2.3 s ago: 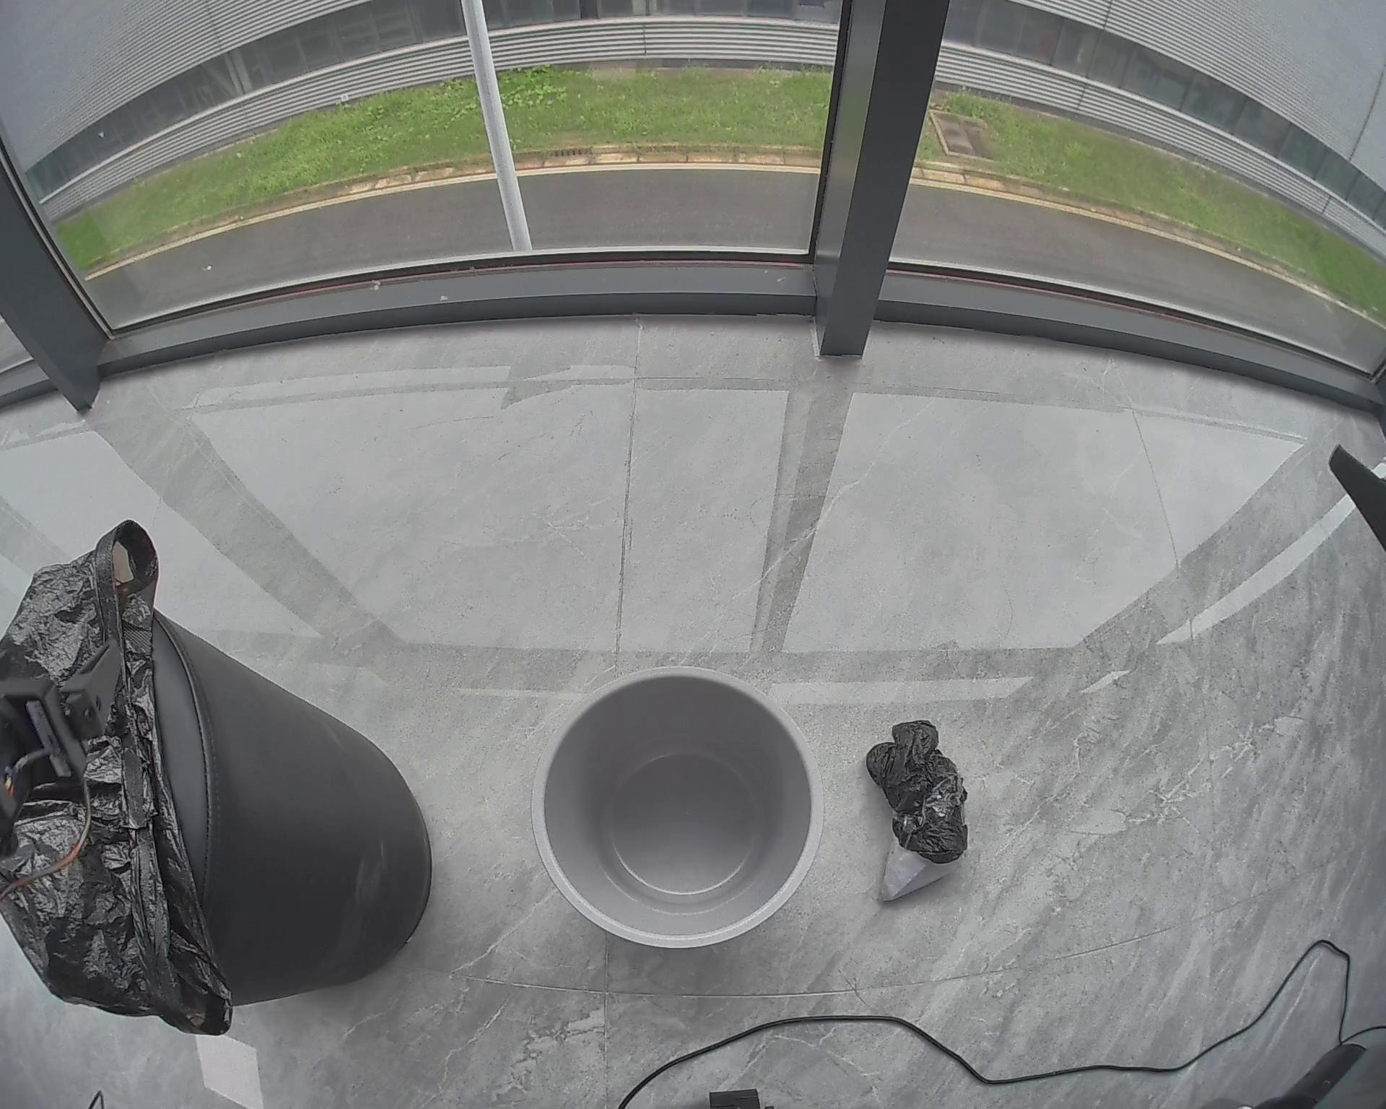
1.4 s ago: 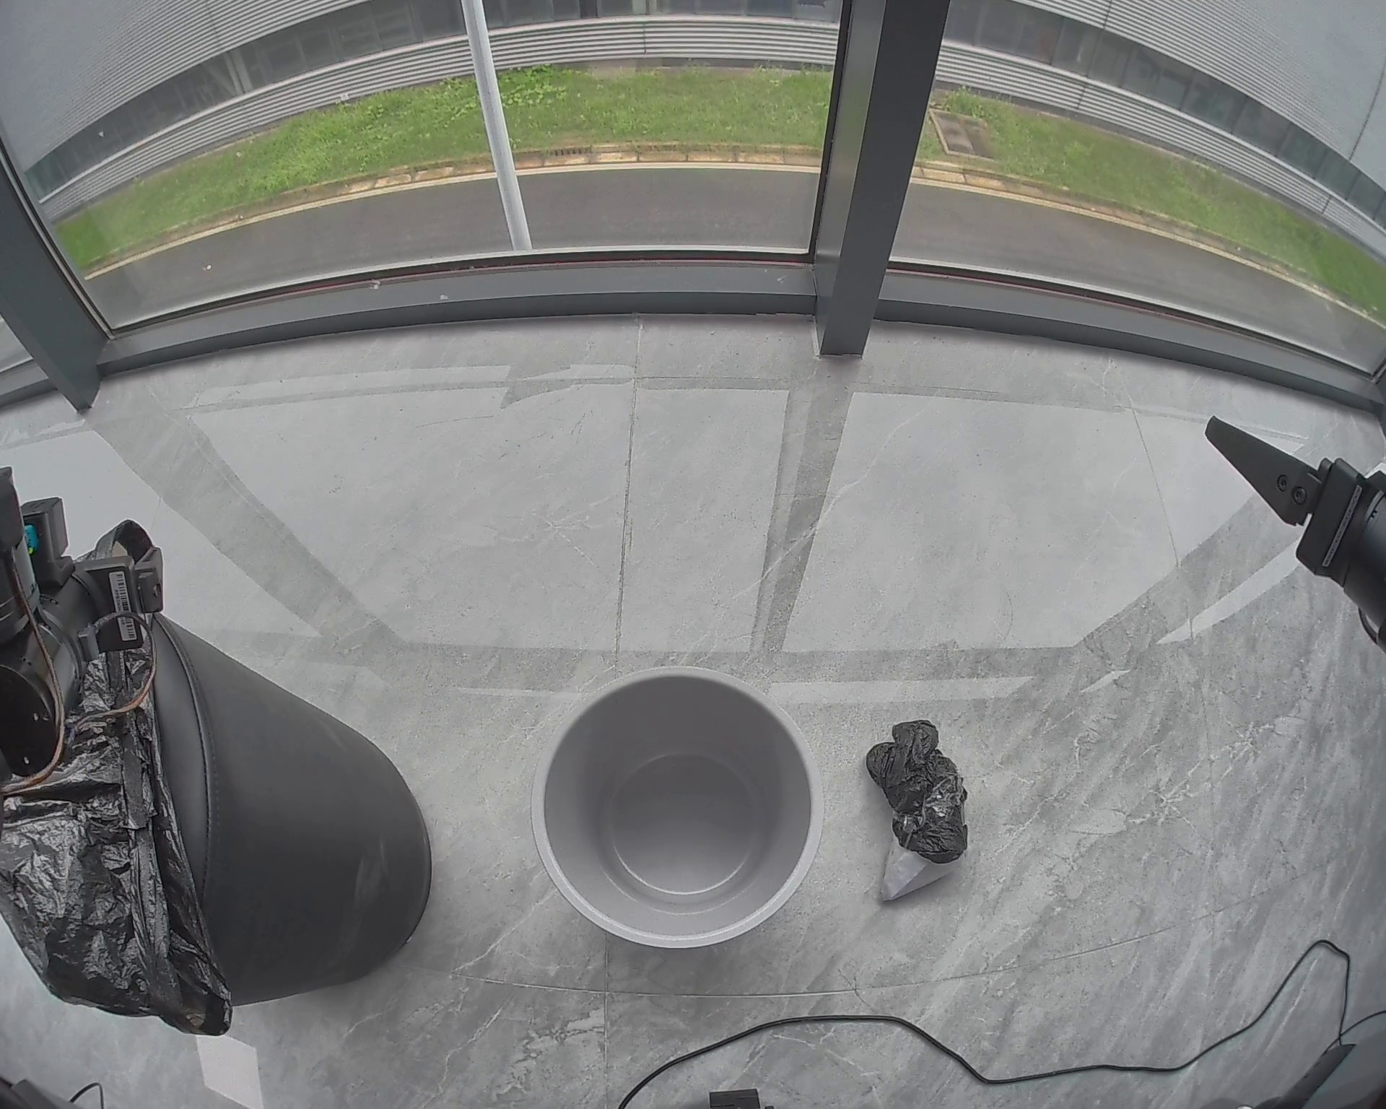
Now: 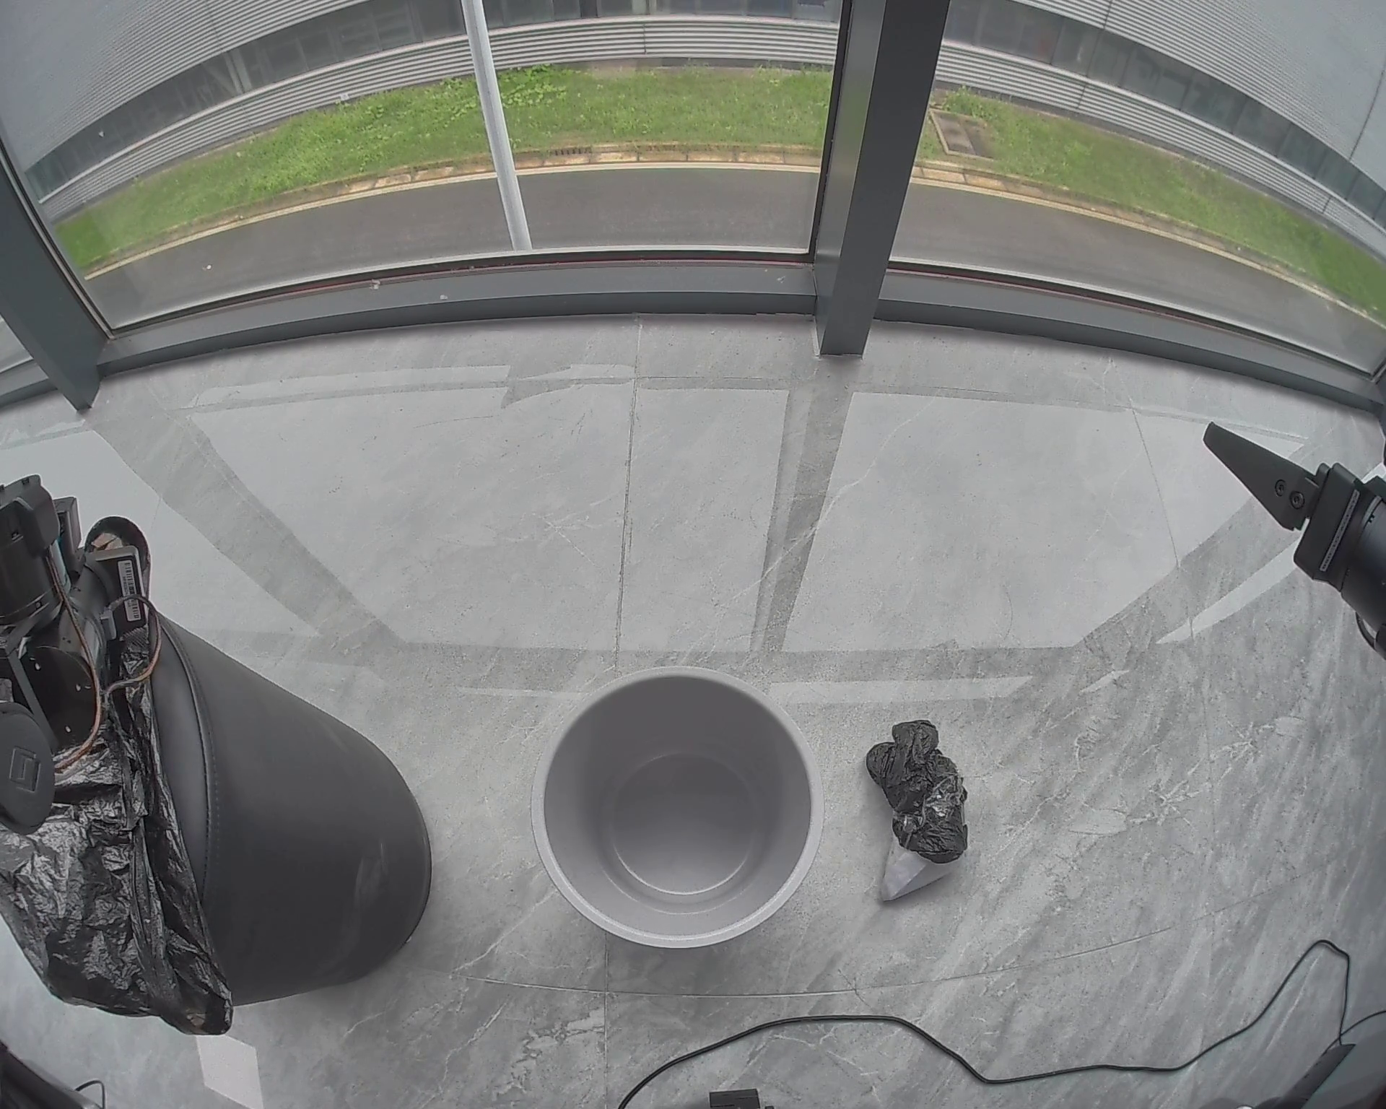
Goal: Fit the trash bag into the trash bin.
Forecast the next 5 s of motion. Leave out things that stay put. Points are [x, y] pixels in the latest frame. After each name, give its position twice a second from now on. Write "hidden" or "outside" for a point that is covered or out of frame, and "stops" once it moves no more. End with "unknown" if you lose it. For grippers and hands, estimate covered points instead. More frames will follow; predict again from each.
black trash bag: [100, 797] [134, 736] [178, 652] [276, 522] [331, 480] [319, 477] [312, 480] [305, 477] [297, 476] [288, 500] [282, 536]
robot's left gripper: [87, 561] [68, 474] [126, 374] [143, 206] [159, 197] [154, 189] [135, 197] [91, 214] [87, 223] [109, 226] [107, 233]
robot's right gripper: [1277, 471] [1279, 459] [1200, 513] [941, 651] [798, 685] [653, 829] [620, 807] [634, 765] [681, 733] [712, 710] [659, 767]

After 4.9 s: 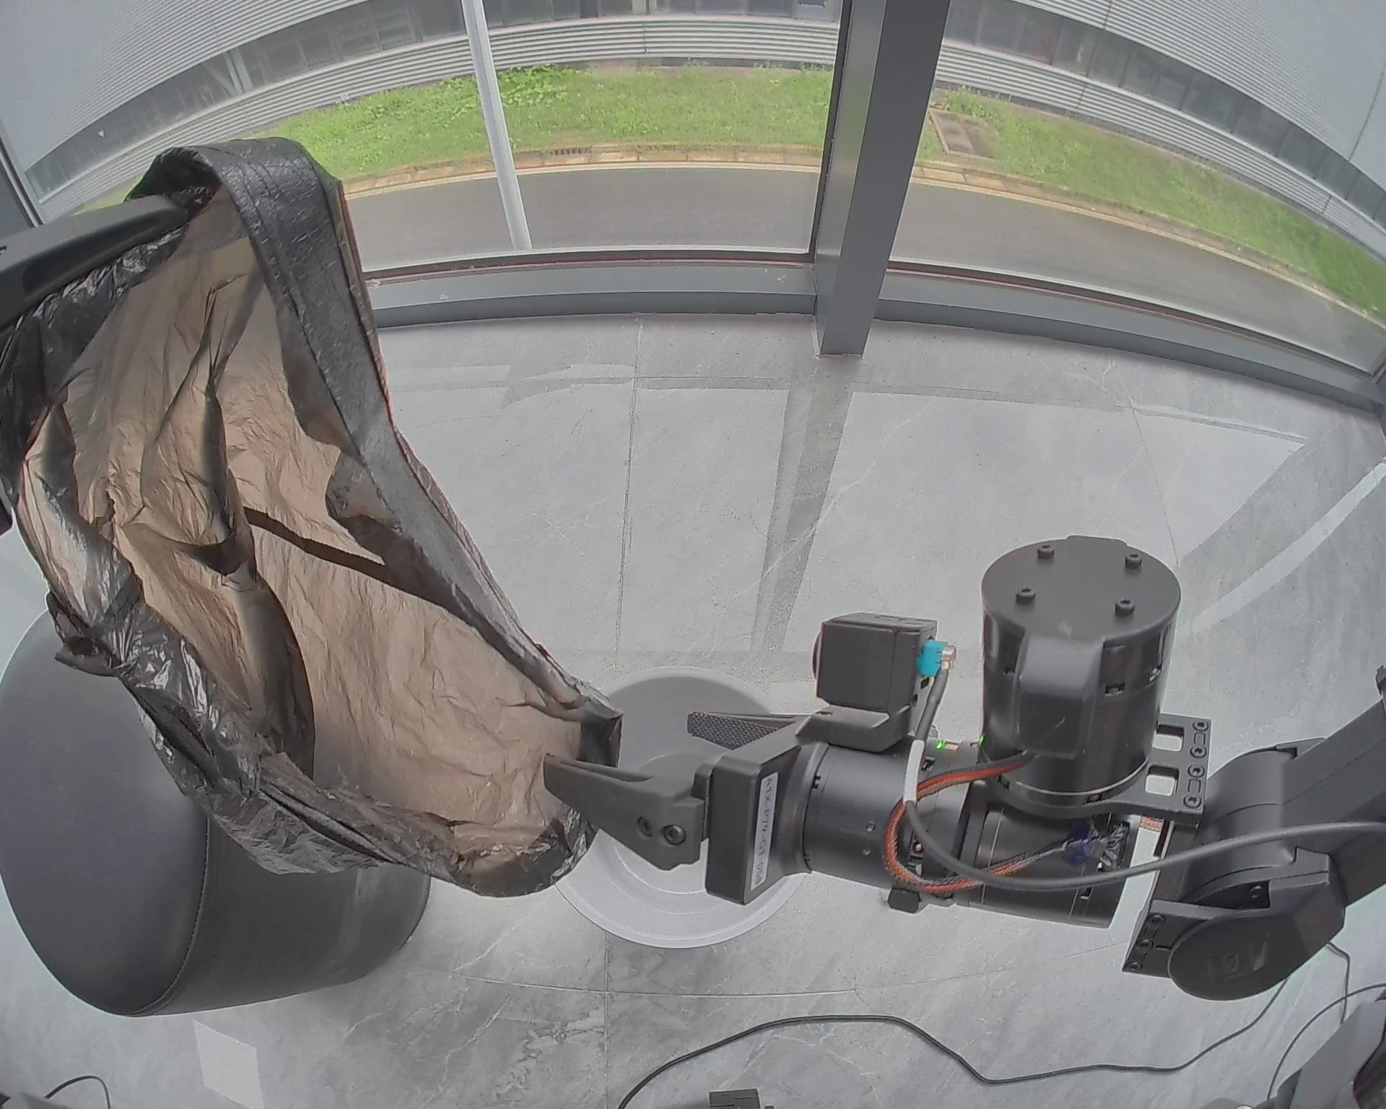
black trash bag: [281, 542] [286, 515] [247, 559] [323, 645] [453, 775] [598, 895] [639, 903] [676, 913] [713, 923] [716, 919] [697, 905]
robot's left gripper: [106, 233] [71, 230] [34, 224] [45, 267] [260, 671] [301, 862] [485, 884] [613, 1024] [611, 978] [611, 914] [577, 854]
robot's right gripper: [669, 757] [625, 775] [598, 775] [595, 777] [757, 861] [924, 904] [910, 890] [923, 906] [970, 898] [905, 844] [884, 829]

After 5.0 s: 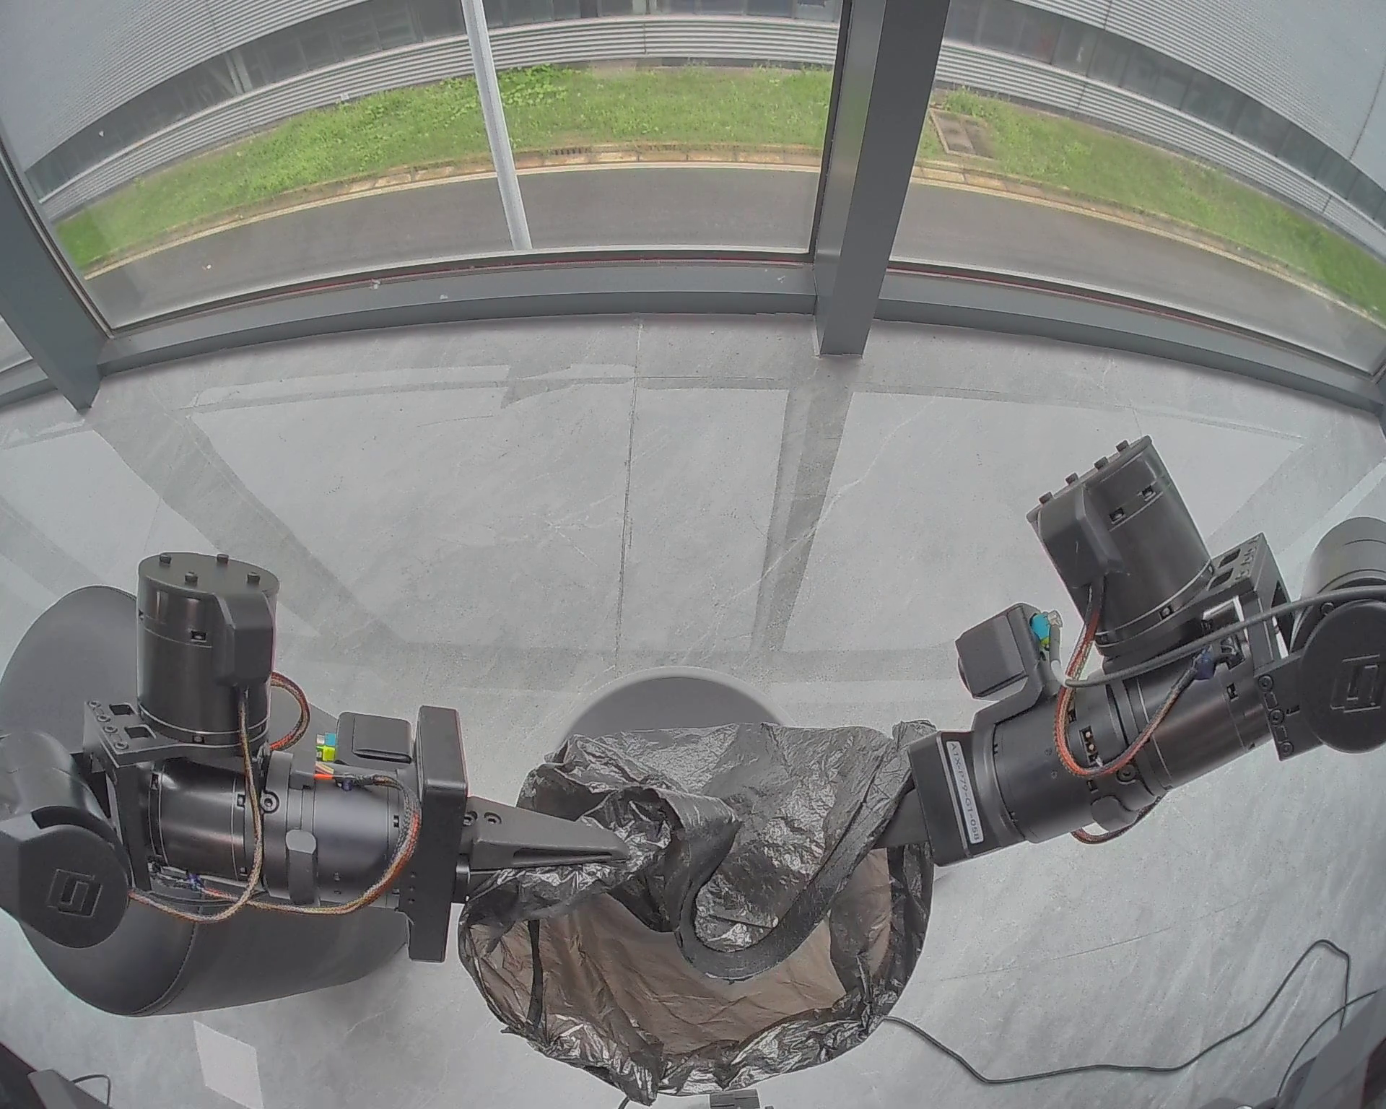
black trash bag: [697, 905] [670, 874] [641, 834] [624, 814] [632, 823] [630, 832] [652, 871] [673, 875] [674, 862] [672, 854] [671, 847]
robot's left gripper: [577, 854] [569, 814] [515, 771] [501, 726] [524, 753] [524, 747] [530, 831] [563, 832] [550, 812] [553, 808] [554, 792]
robot's right gripper: [884, 829] [827, 776] [784, 765] [757, 727] [760, 753] [759, 783] [809, 847] [847, 876] [861, 859] [861, 841] [861, 766]

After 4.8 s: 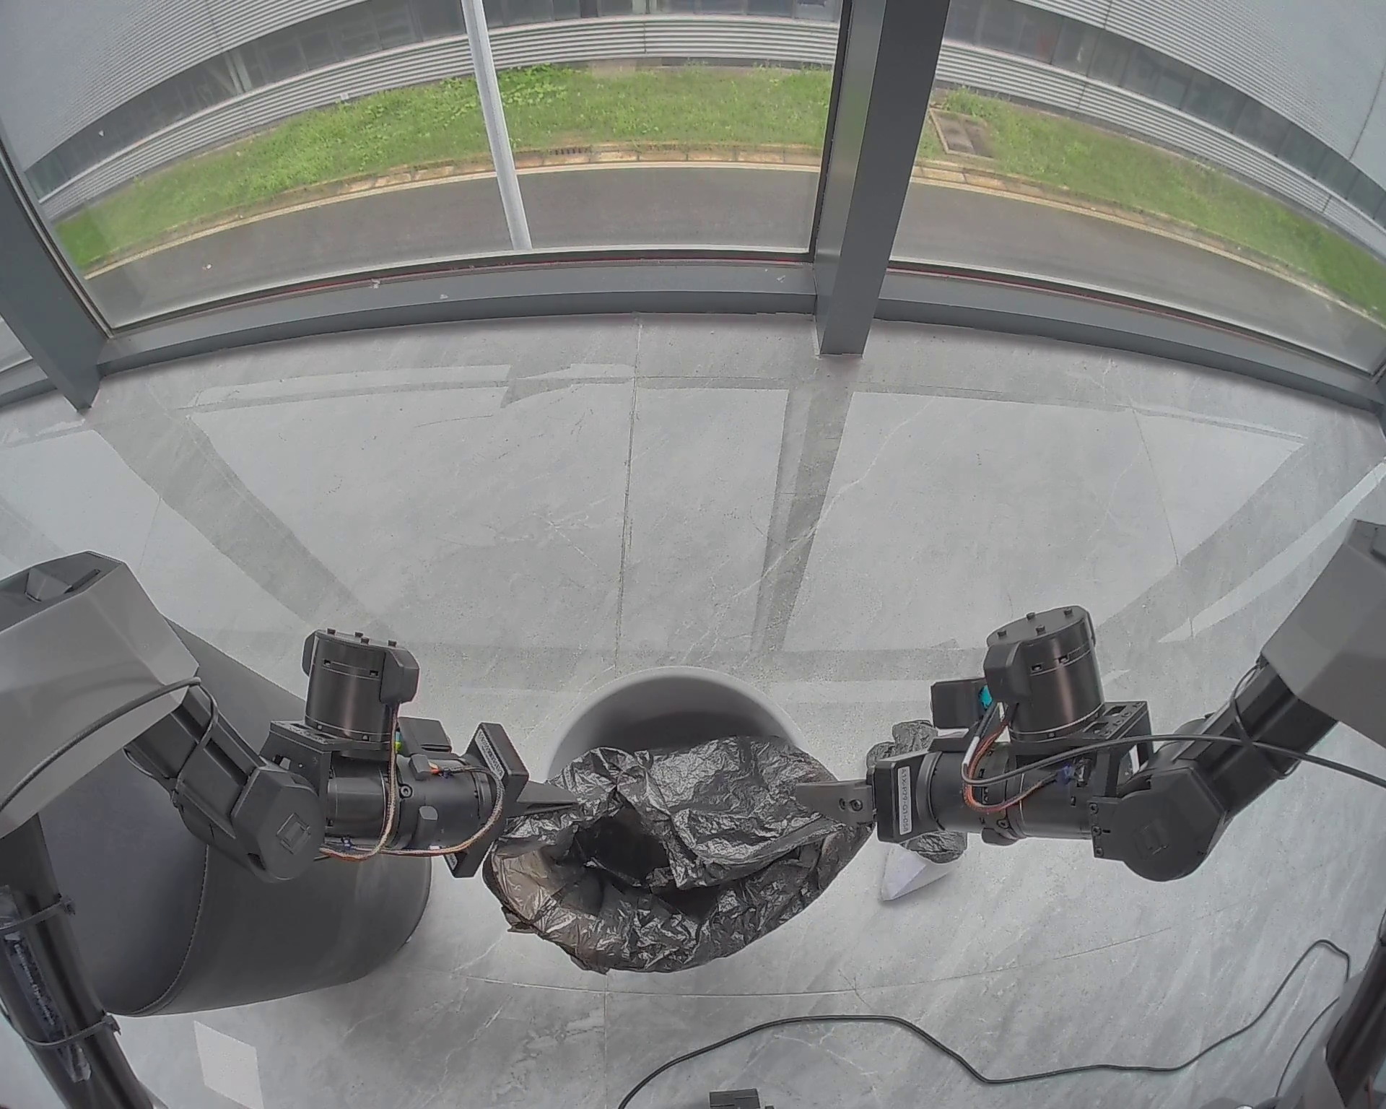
black trash bag: [673, 851] [667, 841] [664, 836] [661, 836] [661, 836] [664, 830] [673, 813] [671, 797] stops
robot's left gripper: [553, 801] [556, 760] [558, 761] [553, 761] [552, 761] [545, 769] [541, 763] [534, 723] [523, 733] [531, 718] [540, 720]
robot's right gripper: [873, 780] [788, 765] [734, 810] [726, 833] [724, 835] [750, 766] [760, 692] [773, 672] stops

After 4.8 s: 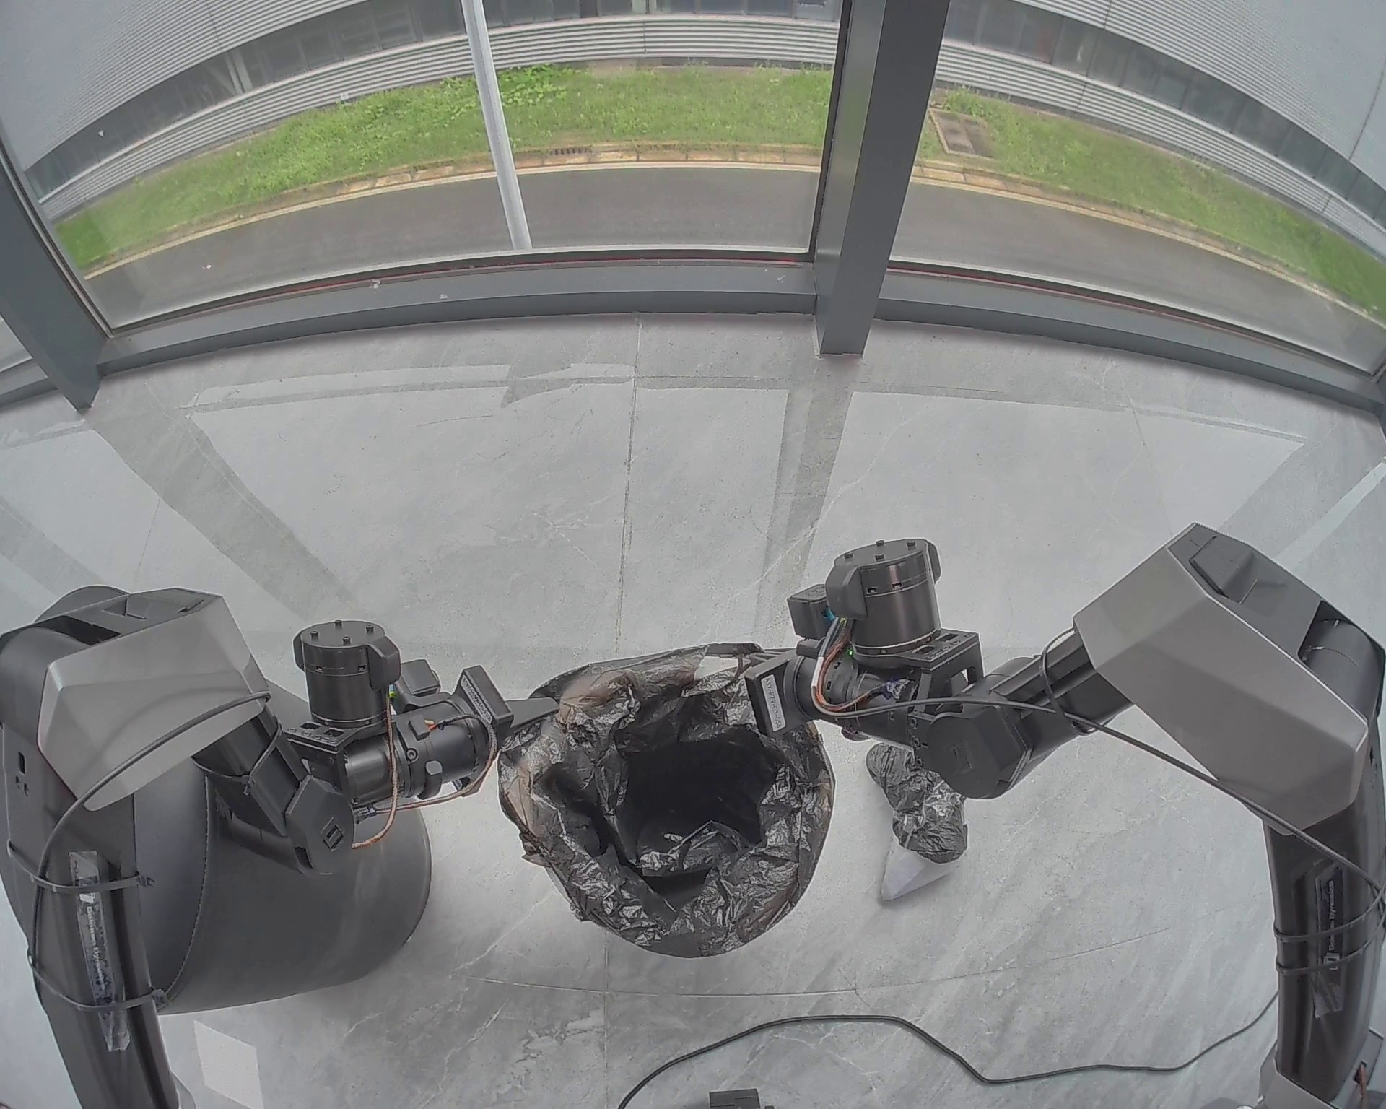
black trash bag: [667, 795] [664, 806] [663, 813] [661, 826] [657, 839] [654, 837] [654, 843] [654, 843] [657, 838] [670, 822] [671, 828]
gray round trash bin: [678, 808] [672, 819] [669, 825] [664, 833] [656, 845] [656, 845] [656, 845] [656, 845] [659, 840] [672, 824] [673, 830]
robot's left gripper: [537, 712] [537, 725] [537, 740] [531, 747] [516, 750] [502, 735] [492, 729] [478, 737] stops
robot's right gripper: [772, 663] [773, 669] [776, 668] [792, 684] [800, 684] [762, 663] [752, 698] [676, 771] [689, 794] [695, 797] [683, 773]

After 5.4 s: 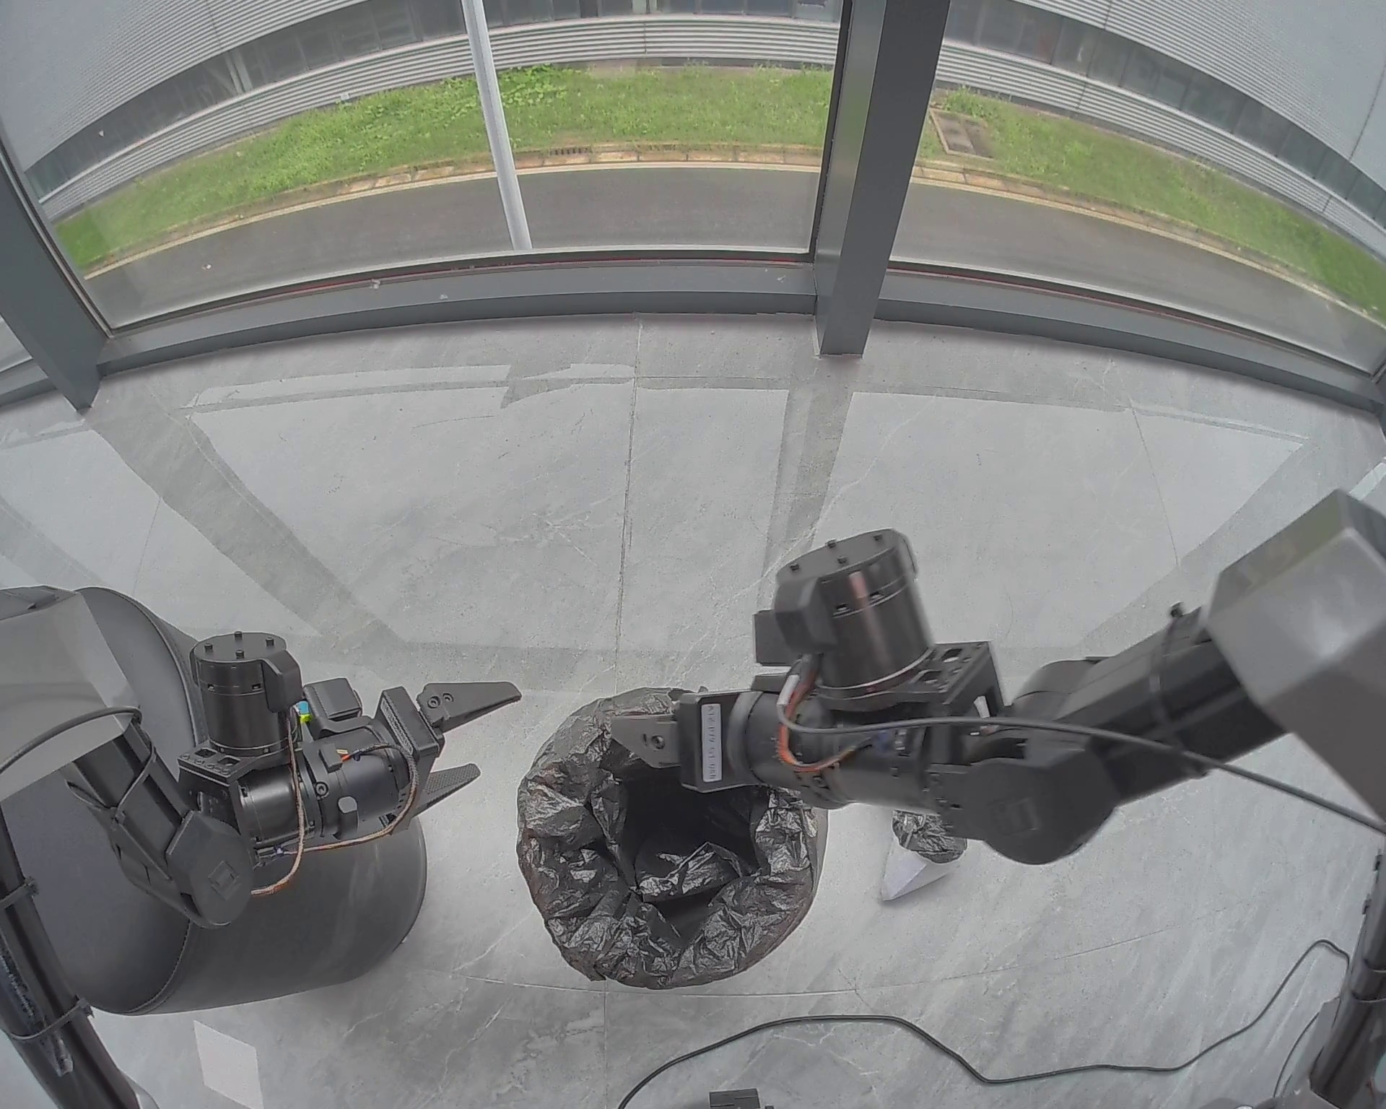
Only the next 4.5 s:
robot's left gripper: [472, 741] [467, 741] [490, 764] [475, 757] [453, 745] stops
robot's right gripper: [703, 721] [906, 768] [960, 717] [959, 729] [962, 774] [970, 866] [998, 979] [974, 925] [969, 867] [934, 829]

